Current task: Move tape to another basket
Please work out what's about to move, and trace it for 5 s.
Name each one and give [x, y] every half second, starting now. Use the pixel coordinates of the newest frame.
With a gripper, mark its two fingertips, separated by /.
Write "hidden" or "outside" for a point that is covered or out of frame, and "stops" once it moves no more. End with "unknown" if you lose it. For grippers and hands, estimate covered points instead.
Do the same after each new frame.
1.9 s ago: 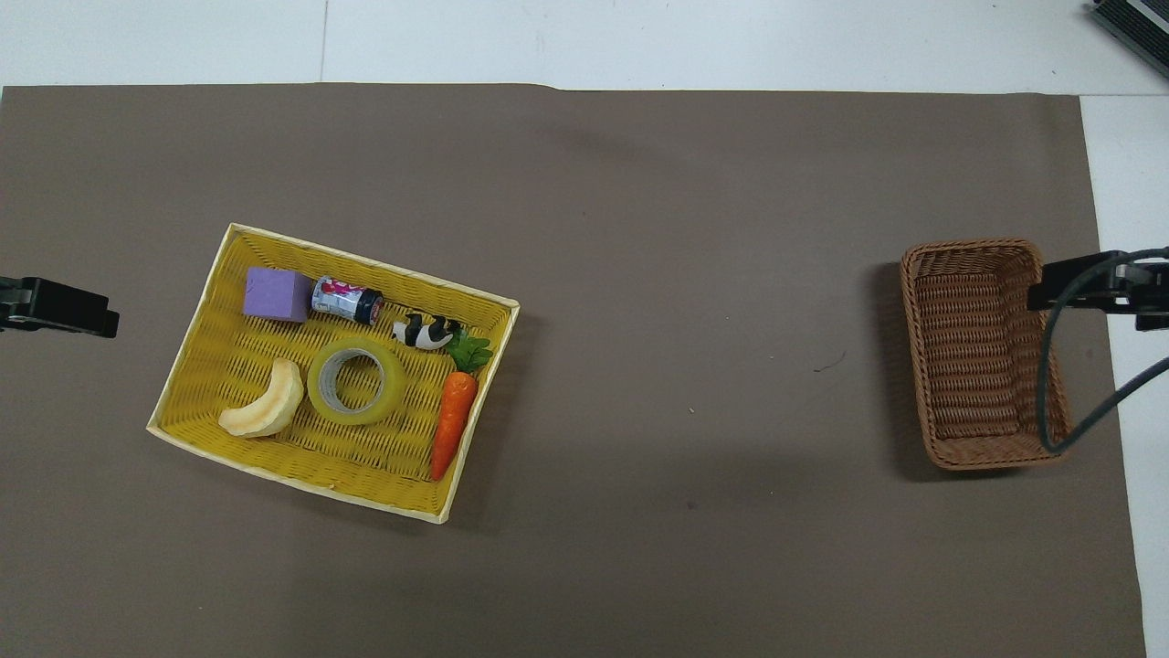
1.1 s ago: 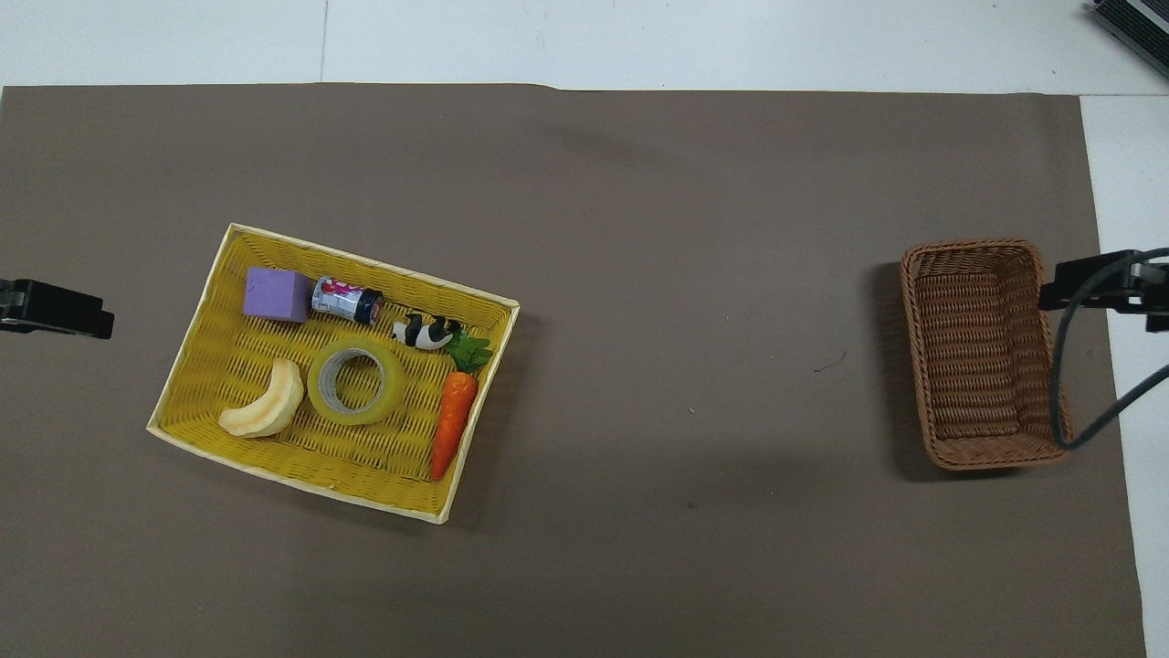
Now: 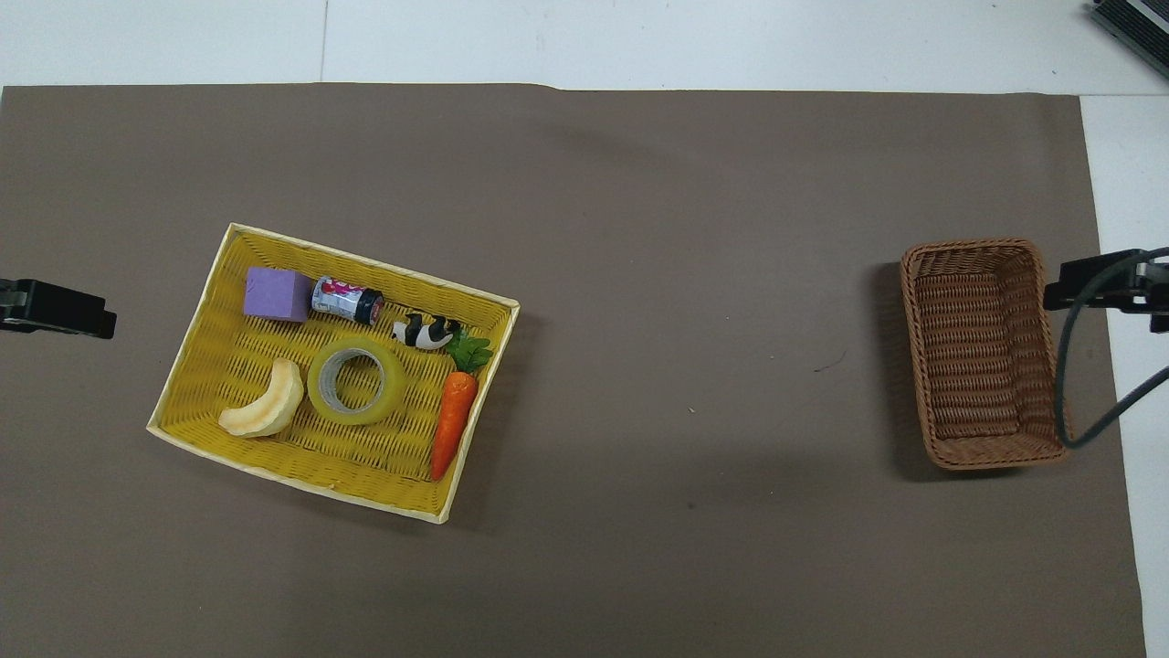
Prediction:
yellow tape roll: [356, 380] [356, 380] [356, 380] [356, 380] [356, 380] [356, 380] [356, 380] [356, 380] [371, 382] [387, 410] [360, 376]
robot's left gripper: [104, 324]/outside [104, 324]/outside [165, 322]/[70, 315] [230, 318]/[146, 322] [279, 339]/[204, 345] [339, 369]/[273, 378] [349, 374]/[290, 382] [376, 381]/[313, 378] [389, 387]/[328, 374] [367, 403]/[352, 400] [339, 380]/[323, 378]

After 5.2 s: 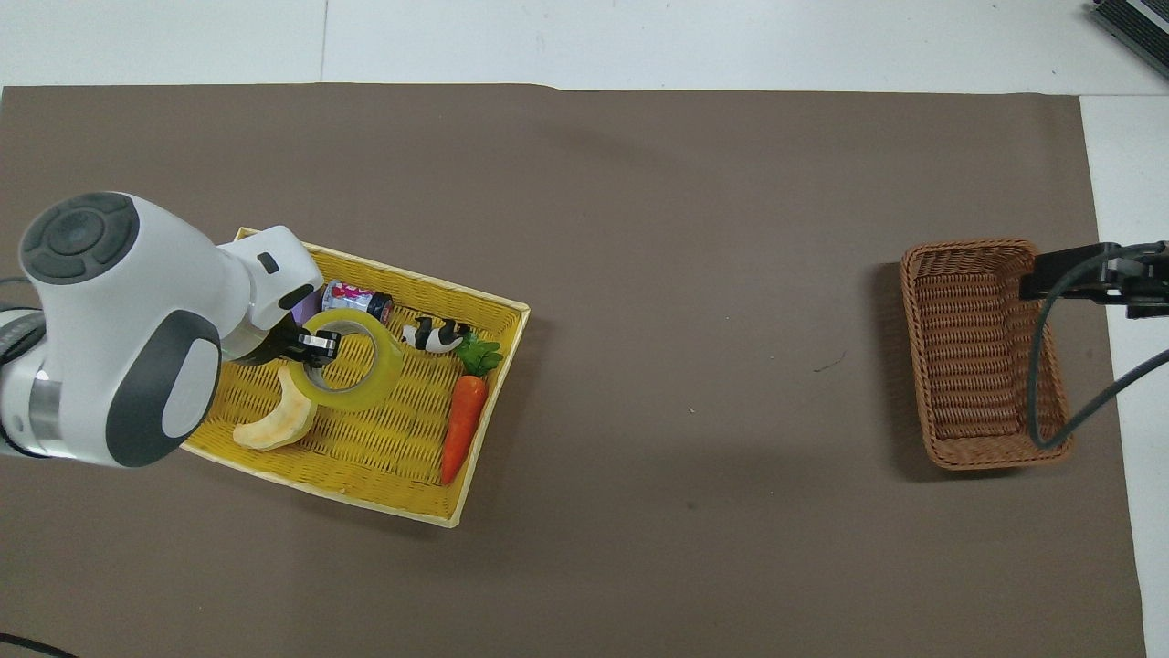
yellow tape roll: [345, 358] [391, 326] [535, 329] [644, 341] [703, 336] [733, 331] [749, 320] [761, 309] [775, 309] [899, 311] [977, 323]
robot's left gripper: [319, 357]/[302, 355] [361, 330]/[343, 332] [516, 329]/[499, 334] [622, 351]/[604, 354] [672, 337]/[654, 340] [705, 330]/[686, 333] [723, 325]/[704, 328] [748, 302]/[671, 318] [686, 309]/[603, 326] [512, 294]/[425, 307] [273, 265]/[186, 266]
robot's right gripper: [1126, 306]/[1028, 288] [1104, 289]/[1005, 280] [900, 264]/[826, 255] [817, 283]/[760, 260] [790, 304]/[735, 291] [786, 317]/[732, 305] [761, 319]/[735, 314] [759, 317]/[758, 317] [768, 316]/[768, 316] [895, 319]/[895, 319] [975, 331]/[975, 331]

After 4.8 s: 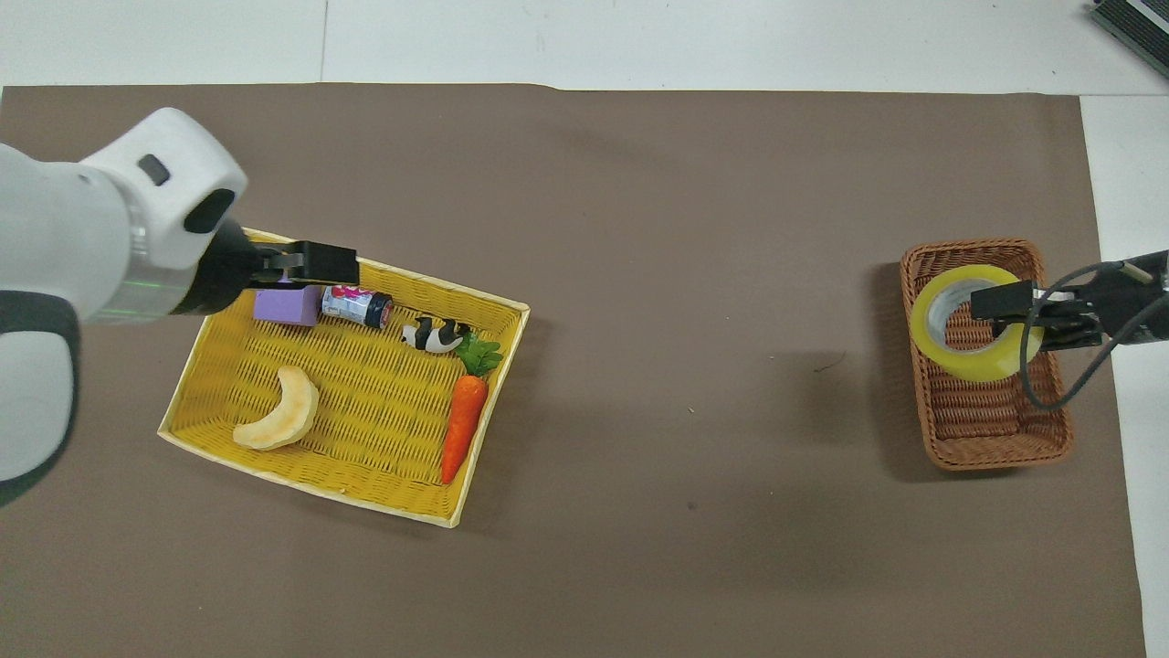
yellow tape roll: [975, 322] [981, 325] [979, 337] [975, 343] [975, 343] [978, 330] [996, 333] stops
robot's left gripper: [343, 271]/[256, 275] [137, 271]/[43, 272] [120, 289]/[22, 290] [116, 308]/[18, 309] [75, 301]/outside [59, 295]/outside [61, 304]/outside stops
robot's right gripper: [969, 331]/[969, 331] [971, 332]/[971, 332] [968, 346]/[968, 346] [972, 352]/[954, 342] [995, 350]/[959, 330] [1026, 301]/[986, 284] [1068, 250]/[1006, 244] [1042, 242]/[964, 229] [1094, 295]/[1006, 263] [1167, 377]/[1073, 340] [1143, 364]/[1043, 340]

